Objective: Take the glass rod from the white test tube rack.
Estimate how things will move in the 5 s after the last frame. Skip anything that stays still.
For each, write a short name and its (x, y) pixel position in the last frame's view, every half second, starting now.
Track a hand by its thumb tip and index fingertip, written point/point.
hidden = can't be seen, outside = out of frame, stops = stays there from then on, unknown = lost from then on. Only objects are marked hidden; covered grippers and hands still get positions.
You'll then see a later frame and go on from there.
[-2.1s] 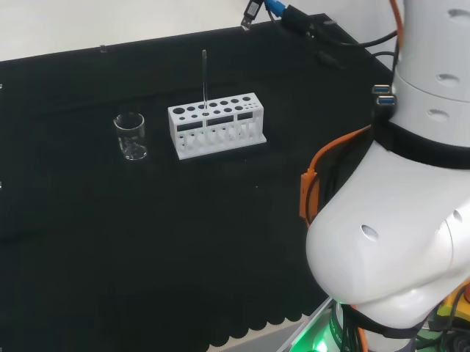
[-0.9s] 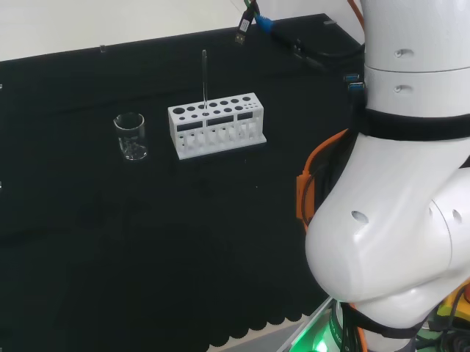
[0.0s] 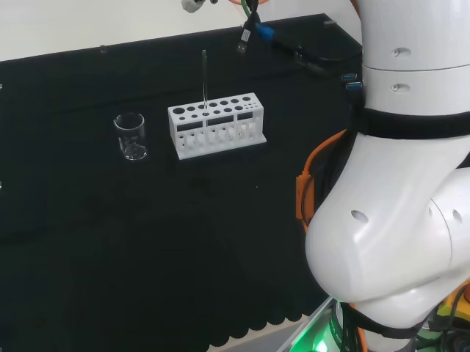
glass rod: (206, 97) (206, 97) (206, 97) (206, 97) (206, 97) (206, 97) (206, 97) (206, 97) (206, 96) (206, 92) (203, 80)
robot hand: (189, 8)/(200, 1) (193, 27)/(196, 12) (193, 31)/(197, 16) (192, 38)/(198, 22) (192, 45)/(199, 29) (192, 53)/(200, 35) (197, 63)/(202, 47) (200, 72)/(203, 58) (204, 74)/(202, 63) (206, 69)/(203, 62) (205, 57)/(200, 51)

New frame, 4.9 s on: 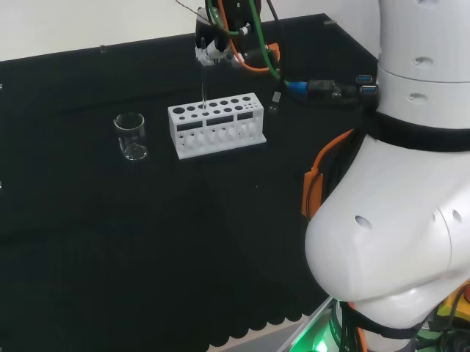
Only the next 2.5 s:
glass rod: (203, 84) (201, 63) (199, 41) (198, 30) (200, 28) (203, 31)
robot hand: (205, 62)/(201, 56) (203, 40)/(199, 34) (201, 18)/(197, 12) (202, 6)/(198, 2) (205, 3)/(200, 0) (207, 5)/(203, 1)

